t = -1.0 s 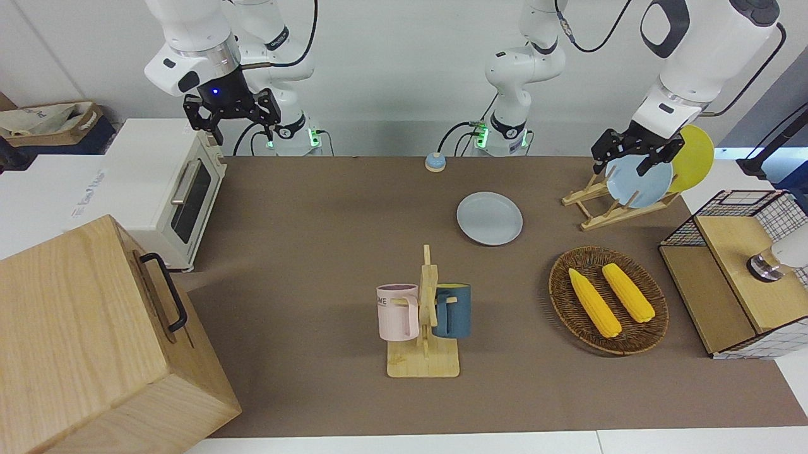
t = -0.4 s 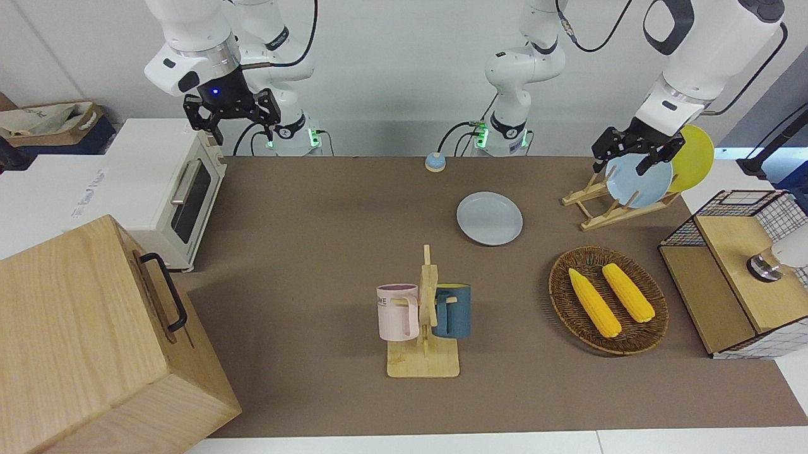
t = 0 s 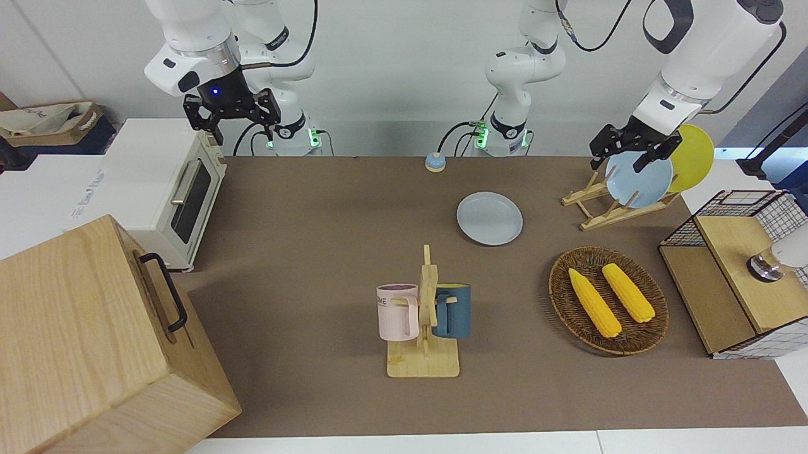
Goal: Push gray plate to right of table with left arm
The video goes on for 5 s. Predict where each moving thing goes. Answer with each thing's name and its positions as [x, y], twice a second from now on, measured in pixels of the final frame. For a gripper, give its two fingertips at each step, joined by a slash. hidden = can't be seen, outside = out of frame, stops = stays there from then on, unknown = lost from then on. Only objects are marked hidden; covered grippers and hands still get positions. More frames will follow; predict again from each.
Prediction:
robot's left gripper: [594, 167]/[634, 169] [595, 167]/[633, 168] [582, 170]/[620, 173] [550, 185]/[586, 188] [534, 194]/[567, 197] [523, 204]/[553, 204] [509, 210]/[538, 207] [508, 211]/[536, 209] [508, 216]/[525, 215] [516, 216]/[518, 216] [514, 216]/[516, 216]

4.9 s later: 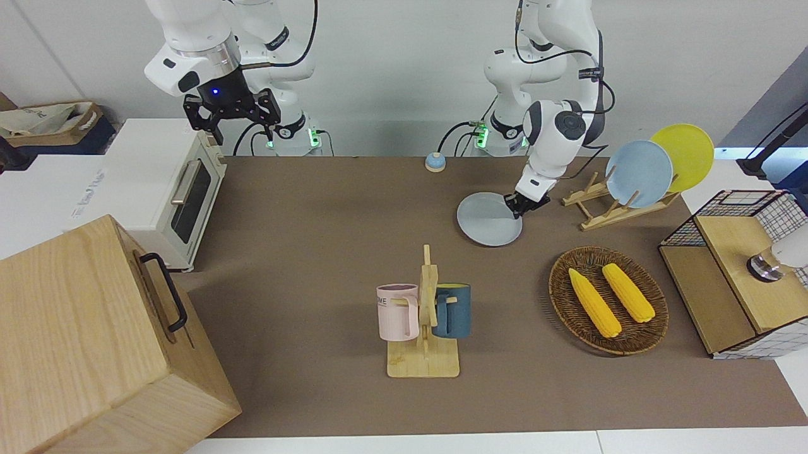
gray plate: [490, 219] [460, 223] [425, 227] [391, 229] [366, 230] [359, 230] stops
robot's left gripper: [516, 216]/[517, 216] [487, 218]/[488, 218] [451, 222]/[452, 221] [418, 222]/[419, 221] [391, 221]/[392, 221] [386, 221]/[387, 221] [380, 222]/[390, 220] [380, 217]/[409, 210] [416, 207]/[447, 203] [475, 196]/[509, 191] [527, 188]/[563, 186]

